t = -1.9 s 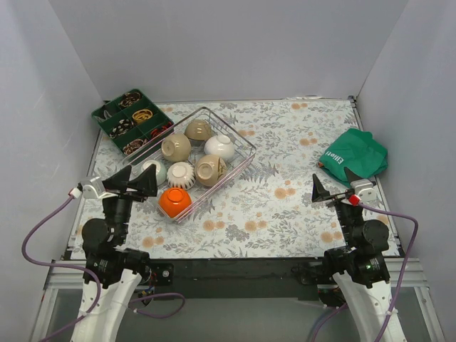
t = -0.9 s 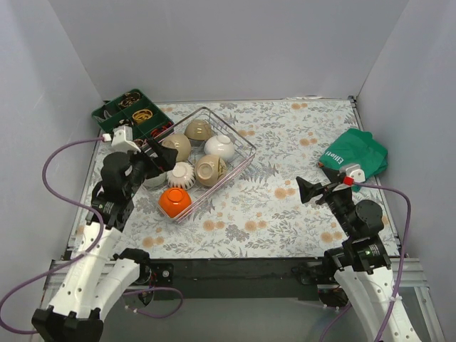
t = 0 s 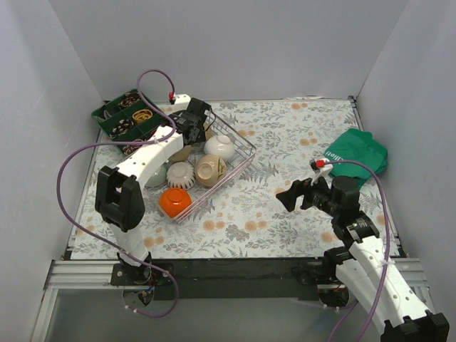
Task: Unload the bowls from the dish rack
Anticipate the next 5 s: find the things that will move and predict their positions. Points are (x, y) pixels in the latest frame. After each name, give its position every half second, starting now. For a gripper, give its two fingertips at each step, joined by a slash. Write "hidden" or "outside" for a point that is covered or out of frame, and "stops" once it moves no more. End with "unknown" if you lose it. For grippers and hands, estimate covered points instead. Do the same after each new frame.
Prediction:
plain beige bowl: (176, 148) (176, 148) (176, 148) (176, 148) (176, 148) (176, 147) (176, 146) (179, 143) (189, 140) (204, 142) (223, 146)
robot's left gripper: (166, 142)/(191, 137) (168, 140)/(190, 137) (167, 144)/(188, 142) (169, 144)/(188, 142) (170, 145)/(186, 142) (170, 146)/(186, 143) (167, 144)/(185, 142) (165, 136)/(185, 132) (176, 135)/(197, 132) (197, 134)/(217, 134) (214, 139)/(231, 141)
robot's right gripper: (277, 194)/(295, 186) (274, 197)/(291, 187) (273, 198)/(290, 187) (272, 199)/(290, 188) (272, 200)/(289, 189) (269, 202)/(285, 190) (266, 204)/(280, 191) (254, 192)/(266, 180) (241, 172)/(250, 163) (231, 153)/(238, 149) (226, 144)/(228, 143)

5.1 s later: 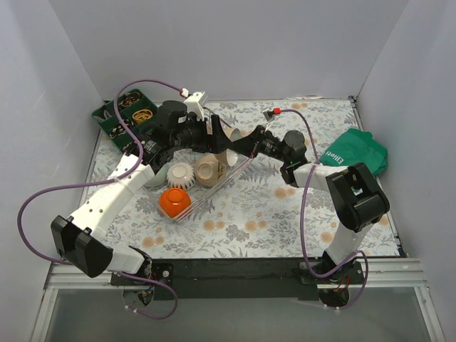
plain beige bowl: (228, 148) (240, 152) (282, 162) (287, 173) (286, 177) stops
robot's left gripper: (215, 141)/(232, 144) (204, 141)/(227, 145) (172, 145)/(200, 144) (164, 143)/(192, 141) (164, 143)/(192, 141) (166, 144)/(193, 142) (165, 144)/(193, 141) (160, 143)/(188, 140) (158, 143)/(186, 139) stops
robot's right gripper: (227, 144)/(227, 144) (239, 149)/(240, 149) (291, 164)/(291, 164) (298, 178)/(299, 178) (294, 178)/(302, 179) (288, 163)/(310, 164) (247, 154)/(266, 149) (217, 160)/(232, 155) (207, 163)/(222, 159) (205, 168)/(221, 162) (203, 172)/(217, 165)

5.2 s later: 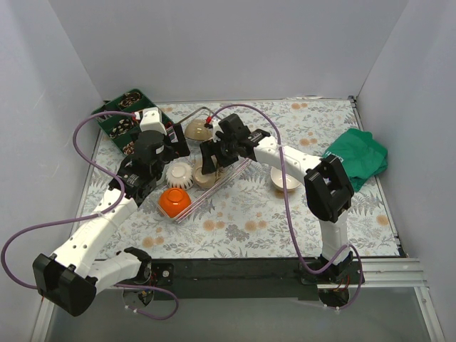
patterned beige bowl: (208, 172) (208, 169) (211, 170) (216, 173) (216, 170) (214, 167) (214, 166) (213, 160) (210, 147) (213, 150) (224, 162)
robot's left gripper: (157, 142)/(184, 138) (155, 142)/(183, 137) (154, 142)/(181, 137) (163, 144)/(189, 138) (182, 156)/(206, 150) (190, 162)/(209, 157) (202, 167)/(206, 166) (201, 166)/(203, 166) (196, 148)/(198, 148) (195, 144)/(196, 144) (211, 158)/(213, 158)
robot's right gripper: (203, 172)/(217, 165) (203, 171)/(216, 161) (210, 177)/(220, 160) (217, 187)/(222, 167) (217, 176)/(220, 165) (216, 179)/(214, 171) (216, 179)/(214, 170) (217, 179)/(213, 171) (226, 184)/(229, 171) (229, 189)/(246, 170) (246, 169)/(269, 155)

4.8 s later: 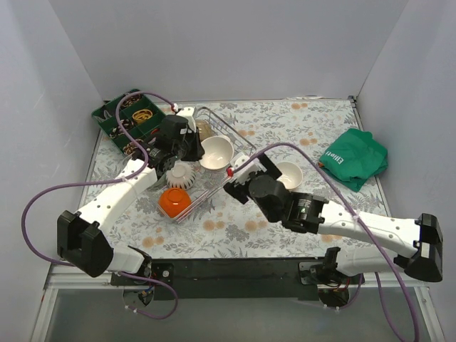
patterned beige bowl: (216, 152) (232, 173) (231, 175) (251, 172) (278, 166) (283, 169) (285, 172) stops
robot's left gripper: (202, 151)/(204, 151) (220, 168)/(222, 168) (219, 170)/(221, 170) (211, 161)/(228, 165) (193, 149)/(219, 152) (183, 143)/(209, 143) (182, 143)/(208, 143) (181, 143)/(207, 142) (181, 143)/(207, 142) (180, 143)/(207, 142) (158, 138)/(183, 130)
robot's right gripper: (238, 180)/(259, 162) (248, 166)/(269, 156) (242, 174)/(251, 169) (253, 168)/(253, 168) (296, 163)/(296, 163) (302, 171)/(302, 171) (294, 170)/(299, 170) (298, 165)/(302, 165) (301, 171)/(301, 171) (290, 165)/(298, 165) (239, 157)/(255, 144)

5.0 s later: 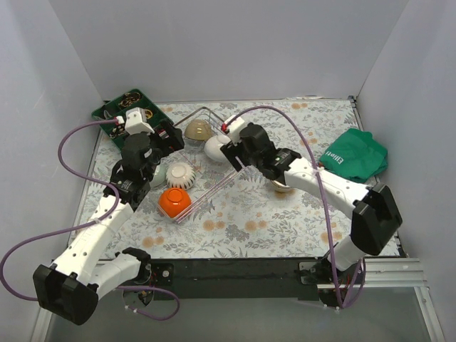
smooth white bowl: (219, 148) hidden hidden hidden hidden hidden (229, 142) (238, 147) (232, 154) (225, 159) (226, 161)
robot's left gripper: (155, 137)/(180, 129) (144, 139)/(168, 128) (143, 138)/(168, 127) (142, 138)/(167, 127) (143, 138)/(168, 127) (145, 137)/(171, 127) (154, 136)/(179, 129) (172, 138)/(195, 136) (196, 144)/(214, 148) (209, 153)/(219, 156) (218, 159)/(219, 159)
robot's right gripper: (233, 157)/(249, 143) (213, 159)/(224, 139) (212, 159)/(221, 139) (213, 156)/(220, 139) (214, 157)/(222, 140) (218, 149)/(231, 134) (221, 144)/(237, 132) (232, 147)/(249, 141) (233, 152)/(247, 148) (231, 155)/(241, 153) (233, 157)/(242, 155)

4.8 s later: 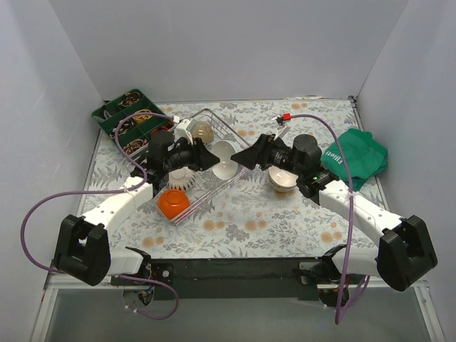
smooth white bowl: (225, 160) (227, 163) (231, 164) (244, 176) (253, 184) (261, 194) (266, 206) stops
robot's left gripper: (215, 158)/(219, 159) (219, 161)/(220, 161) (214, 161)/(215, 161) (229, 175)/(230, 175) (236, 181)/(237, 181) (228, 174)/(253, 179) (198, 147)/(224, 147) (185, 150)/(211, 149) (178, 145)/(204, 143) (175, 139)/(202, 143) (184, 126)/(202, 145)
robot's right gripper: (232, 155)/(241, 154) (236, 160)/(244, 158) (254, 160)/(269, 156) (260, 168)/(277, 164) (266, 176)/(267, 175) (276, 186)/(276, 186) (281, 200)/(281, 200) (274, 203)/(281, 201) (263, 189)/(282, 181) (262, 184)/(280, 173) (265, 200)/(281, 187)

